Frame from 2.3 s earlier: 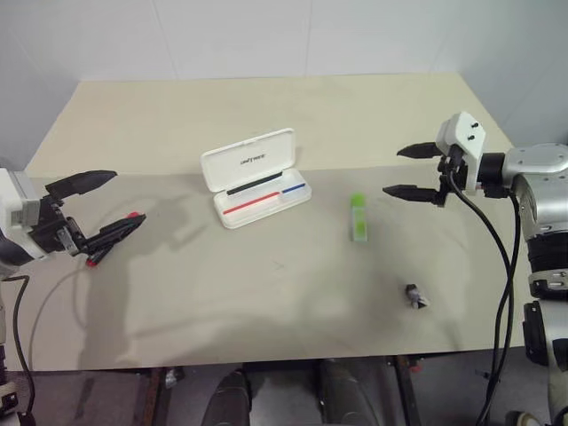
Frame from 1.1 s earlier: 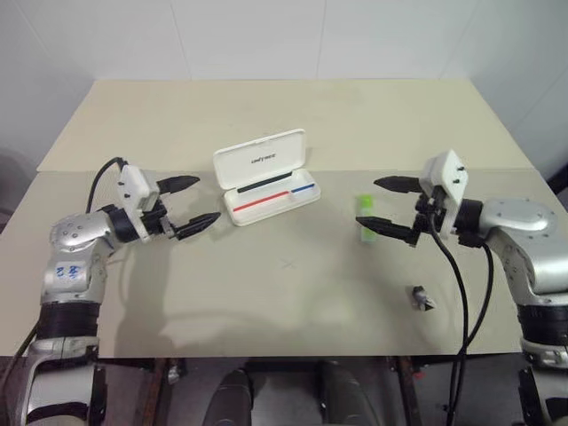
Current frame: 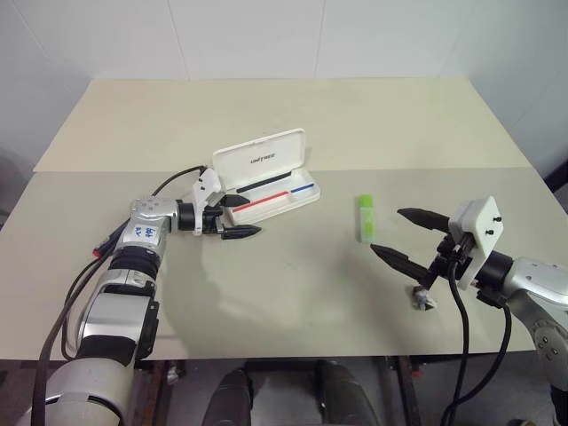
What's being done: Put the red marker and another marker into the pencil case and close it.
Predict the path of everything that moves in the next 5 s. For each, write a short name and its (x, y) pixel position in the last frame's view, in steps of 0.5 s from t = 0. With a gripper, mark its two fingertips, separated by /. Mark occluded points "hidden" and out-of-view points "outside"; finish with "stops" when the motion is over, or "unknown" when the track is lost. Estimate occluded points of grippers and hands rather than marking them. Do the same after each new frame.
white pencil case: (266, 178) (271, 181) (271, 184) (271, 185) (271, 185) (270, 185) (271, 184) (277, 194) (291, 221) (297, 238) (295, 248)
red-capped black marker: (117, 231) (110, 224) (103, 220) stops
left gripper: (250, 201)/(262, 229) (254, 205)/(263, 234) (260, 203)/(266, 234) (264, 211)/(269, 243) (269, 218)/(274, 250) (269, 220)/(273, 241) (264, 218)/(268, 228) (264, 229)/(267, 236) (273, 257)/(275, 263) (277, 277)/(278, 283) (273, 287)/(275, 293)
right gripper: (397, 210)/(370, 245) (398, 210)/(371, 245) (400, 209)/(372, 242) (401, 207)/(373, 239) (401, 210)/(374, 242) (404, 219)/(379, 253) (406, 224)/(383, 259) (405, 237)/(386, 275) (403, 254)/(388, 295) (403, 256)/(388, 299) (401, 252)/(386, 292)

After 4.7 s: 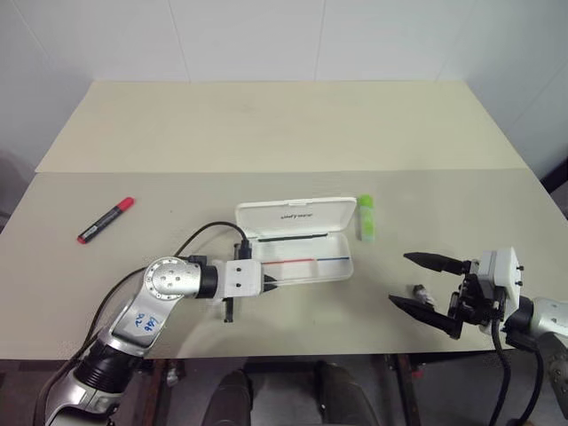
left gripper: (277, 280)/(278, 287) (271, 292)/(273, 298) (270, 279)/(270, 305) (277, 261)/(279, 305) (263, 230)/(274, 276) (151, 136)/(194, 168) (52, 206)/(101, 215) (24, 221)/(74, 223) (56, 211)/(96, 217) (89, 218)/(118, 222) (115, 209)/(123, 213)
right gripper: (403, 255)/(388, 296) (399, 250)/(384, 290) (399, 249)/(383, 288) (398, 243)/(383, 283) (389, 228)/(376, 272) (352, 187)/(348, 246) (352, 212)/(355, 265) (349, 215)/(351, 266) (346, 209)/(344, 258) stops

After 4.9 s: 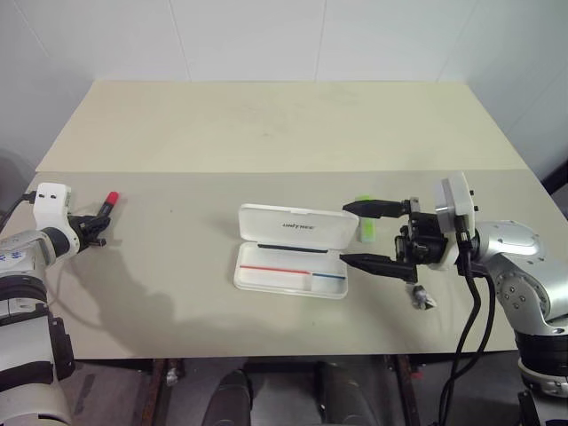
white pencil case: (294, 250) (294, 250) (294, 250) (294, 250) (296, 249) (300, 249) (308, 242) stops
red-capped black marker: (100, 219) (162, 183) (223, 147) (286, 164) (285, 221) (279, 251) (294, 251) (300, 254) stops
left gripper: (103, 217)/(111, 219) (163, 180)/(170, 187) (223, 143)/(230, 154) (281, 161)/(286, 176) (280, 216)/(283, 231) (276, 245)/(279, 258) (291, 243)/(291, 256) (297, 247)/(296, 258) (310, 241)/(303, 270) (326, 235)/(316, 280) (280, 177)/(286, 219)
right gripper: (342, 208)/(339, 256) (363, 218)/(358, 267) (385, 229)/(376, 277) (399, 267)/(396, 323) (419, 268)/(407, 314) (427, 284)/(413, 326) (423, 280)/(406, 321) (423, 279)/(406, 319) (422, 279)/(404, 318) (421, 279)/(403, 316) (409, 237)/(384, 265)

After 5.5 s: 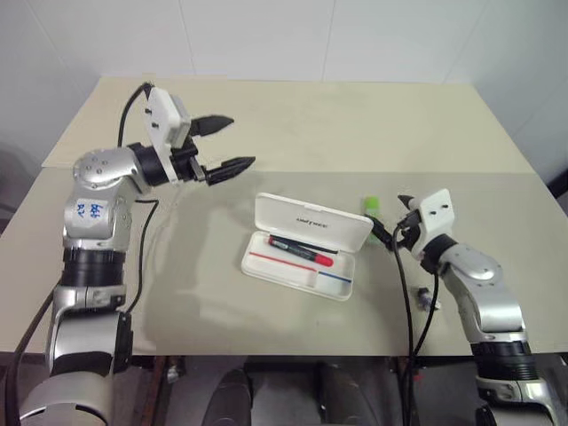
white pencil case: (306, 246) (300, 247) (295, 247) (294, 246) (290, 242) stops
red-capped black marker: (301, 251) (295, 251) (291, 250) (290, 250) (288, 248) stops
green highlighter: (373, 220) (367, 218) (363, 217) (359, 217) (356, 210) (346, 171) (328, 183) (300, 242) (272, 267) (258, 266) (256, 262)
small grey and white eraser: (429, 299) (423, 297) stops
left gripper: (234, 120)/(256, 158) (247, 121)/(260, 158) (236, 132)/(241, 171) (215, 156)/(217, 198) (206, 151)/(211, 194) (211, 152)/(217, 197) (219, 159)/(224, 207) (223, 185)/(227, 234) (214, 212)/(218, 263) (173, 227)/(177, 276) (148, 227)/(153, 276)
right gripper: (398, 195)/(365, 214) (386, 214)/(355, 232) (376, 224)/(354, 236) (371, 224)/(355, 234) (369, 217)/(355, 226) (363, 184)/(348, 195) (351, 190)/(338, 209) (321, 241)/(314, 260) (293, 261)/(288, 281) (280, 260)/(274, 280) (277, 258)/(270, 276)

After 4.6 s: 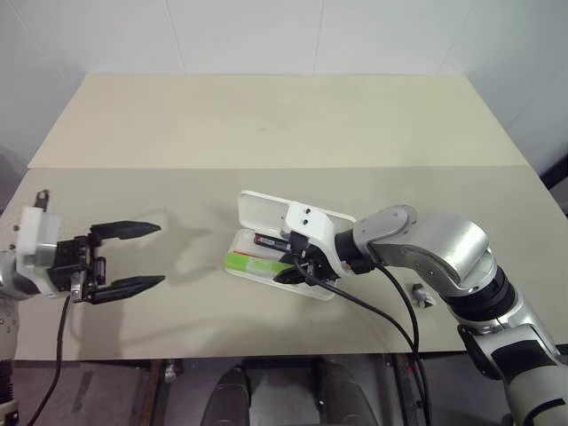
small grey and white eraser: (422, 295) (422, 295) (422, 295) (422, 295) (422, 295) (422, 295) (424, 291) (381, 279) (325, 276) (306, 279) (308, 281)
left gripper: (162, 228)/(166, 277) (145, 227)/(150, 276) (154, 212)/(160, 264) (209, 218)/(210, 276) (265, 224)/(261, 288) (270, 225)/(263, 288) (269, 228)/(261, 290) (268, 237)/(260, 299) (270, 252)/(259, 315) (232, 260)/(225, 321) (227, 256)/(225, 315)
right gripper: (279, 260)/(272, 280) (276, 257)/(269, 275) (273, 247)/(268, 282) (337, 251)/(322, 279) (401, 255)/(375, 276) (434, 281)/(403, 294) (429, 284)/(413, 290) (384, 273)/(374, 281) (325, 268)/(319, 280) (306, 270)/(301, 283) (300, 260)/(295, 282)

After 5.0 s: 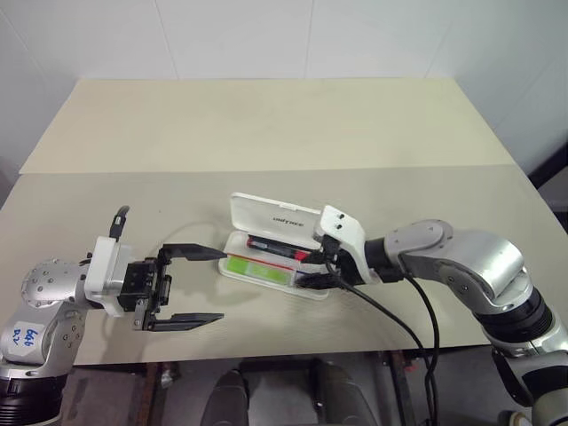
white pencil case: (283, 246) (283, 246) (280, 246) (282, 246) (280, 245) (279, 248) (277, 256) (278, 265) (276, 269) stops
left gripper: (227, 256)/(225, 315) (228, 245)/(226, 306) (196, 162)/(215, 213) (184, 131)/(192, 148) (193, 122)/(197, 125) (235, 170)/(237, 173) (254, 209)/(255, 213) (255, 235)/(256, 240) (257, 234)/(258, 238) (276, 216)/(277, 219) (229, 207)/(241, 247)
right gripper: (300, 260)/(295, 282) (319, 247)/(309, 283) (343, 218)/(335, 256) (362, 213)/(348, 248) (394, 243)/(379, 282) (405, 247)/(385, 286) (404, 242)/(382, 280) (399, 242)/(377, 280) (391, 240)/(371, 279) (391, 236)/(373, 273) (392, 227)/(377, 265)

